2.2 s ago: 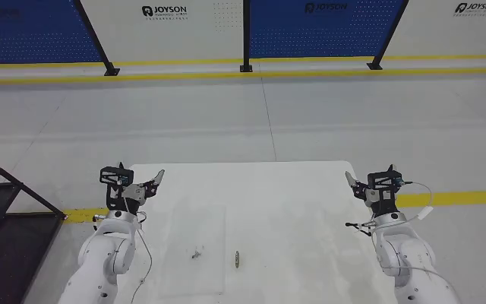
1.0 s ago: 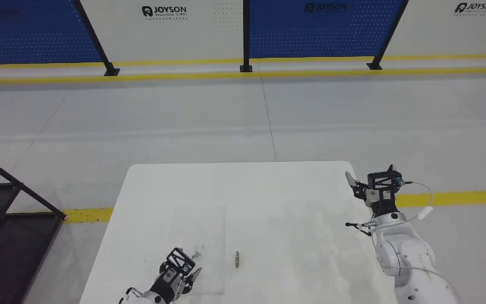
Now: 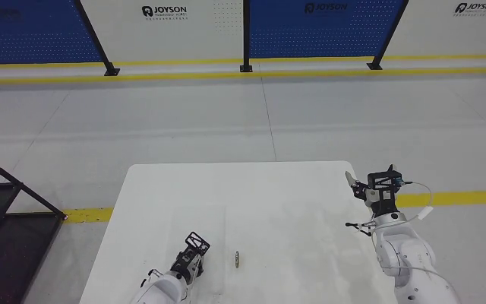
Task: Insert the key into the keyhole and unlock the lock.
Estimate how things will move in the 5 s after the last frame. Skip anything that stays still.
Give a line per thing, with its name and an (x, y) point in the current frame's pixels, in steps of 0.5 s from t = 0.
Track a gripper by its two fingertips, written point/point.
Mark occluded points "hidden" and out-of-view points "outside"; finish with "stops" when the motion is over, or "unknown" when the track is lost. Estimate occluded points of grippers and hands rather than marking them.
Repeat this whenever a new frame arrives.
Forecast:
brass padlock: (237, 259) (237, 259) (237, 259) (237, 259) (237, 259) (237, 259) (237, 259) (237, 259) (242, 254) (256, 242) (261, 239)
robot's left gripper: (194, 248)/(205, 257) (197, 250)/(197, 251) (193, 249)/(193, 249) (191, 253)/(191, 253) (183, 260)/(183, 261) stops
robot's right gripper: (343, 174)/(392, 168) (343, 174)/(392, 168) (343, 174)/(392, 168) (343, 174)/(392, 168) (325, 189)/(371, 177) (254, 281)/(280, 241) (227, 281)/(255, 244) (226, 269)/(243, 247) (235, 245)/(235, 244) (259, 234)/(259, 233) (258, 234)/(258, 233)

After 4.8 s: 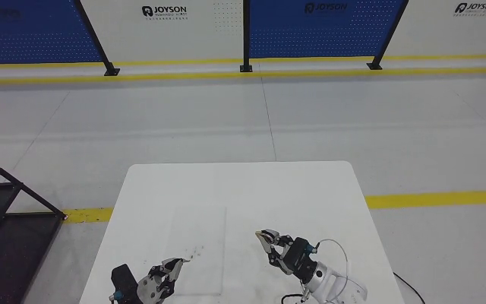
small silver key: (184, 260) (191, 257) (215, 255) (218, 250) (222, 247) (225, 244) (227, 244) (229, 243) stops
brass padlock: (264, 236) (256, 243) (255, 249) (251, 243) (248, 239) stops
robot's left gripper: (182, 259)/(182, 260) (185, 255)/(185, 255) (206, 252)/(207, 252) (207, 247)/(207, 247) (212, 244)/(212, 245) (216, 242)/(216, 243) (218, 242)/(218, 242) (220, 241)/(220, 241) (222, 240)/(222, 241) (220, 233)/(223, 250) (218, 229)/(222, 259)
robot's right gripper: (259, 234)/(259, 233) (251, 240)/(251, 239) (253, 244)/(253, 243) (249, 240)/(249, 240) (248, 231)/(248, 230) (246, 233)/(246, 232) stops

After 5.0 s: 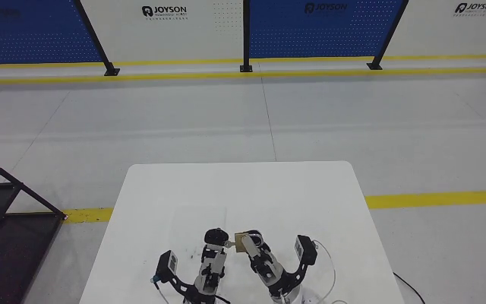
small silver key: (232, 244) (240, 242) (235, 246) (233, 249) (232, 250) (232, 250) (232, 251) (233, 252) (233, 254) stops
brass padlock: (246, 242) (254, 239) (248, 242) (245, 244) (245, 245) (245, 246) (245, 246) (245, 247) (245, 248) stops
robot's left gripper: (218, 229)/(222, 259) (215, 237)/(212, 262) (224, 241)/(223, 256) (228, 244)/(229, 250) (230, 248)/(230, 248) (230, 249)/(230, 250) (225, 246)/(227, 257) (229, 251)/(230, 252) (231, 251)/(231, 251) (231, 254)/(231, 255) (229, 257)/(229, 258)
robot's right gripper: (243, 235)/(243, 234) (251, 232)/(251, 232) (243, 237)/(243, 236) (241, 239)/(241, 238) (240, 239)/(240, 239) (239, 241)/(239, 241) (241, 240)/(241, 240) (240, 241)/(240, 240) (240, 241)/(240, 241) stops

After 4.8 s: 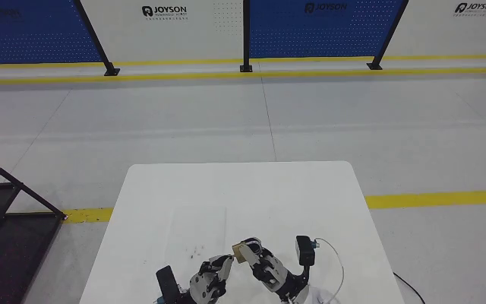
small silver key: (233, 256) (232, 258) (232, 258) (232, 259) (234, 258) (234, 258) (234, 258) (232, 259) (232, 260) (233, 254) (220, 259)
brass padlock: (244, 251) (243, 252) (243, 252) (243, 252) (244, 251) (244, 251) (244, 251) (243, 253) (243, 253) (244, 247) (226, 252)
robot's left gripper: (231, 256)/(231, 257) (229, 259)/(230, 260) (231, 259)/(231, 259) (231, 262)/(231, 262) (228, 264)/(229, 264) (203, 249)/(231, 278) (221, 252)/(234, 266) (227, 254)/(235, 263) (231, 259)/(232, 260) (209, 245)/(235, 274) (172, 244)/(191, 282)
robot's right gripper: (240, 244)/(240, 244) (239, 245)/(239, 245) (237, 246)/(238, 246) (238, 246)/(238, 245) (239, 245)/(239, 244) (241, 244)/(241, 244) (239, 245)/(239, 244) (238, 247)/(238, 246) (238, 247)/(238, 246) (240, 242)/(240, 242) (217, 247)/(217, 246)

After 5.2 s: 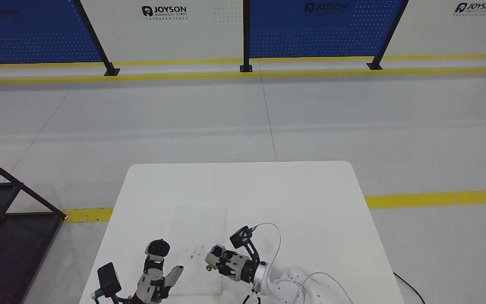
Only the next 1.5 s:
brass padlock: (213, 258) (213, 258) (217, 254) (224, 247)
robot's left gripper: (160, 240)/(181, 270) (157, 236)/(180, 261) (152, 235)/(174, 259) (149, 234)/(170, 257)
robot's right gripper: (207, 255)/(208, 255) (193, 268)/(212, 251) (189, 287)/(212, 256) (192, 277)/(211, 249)

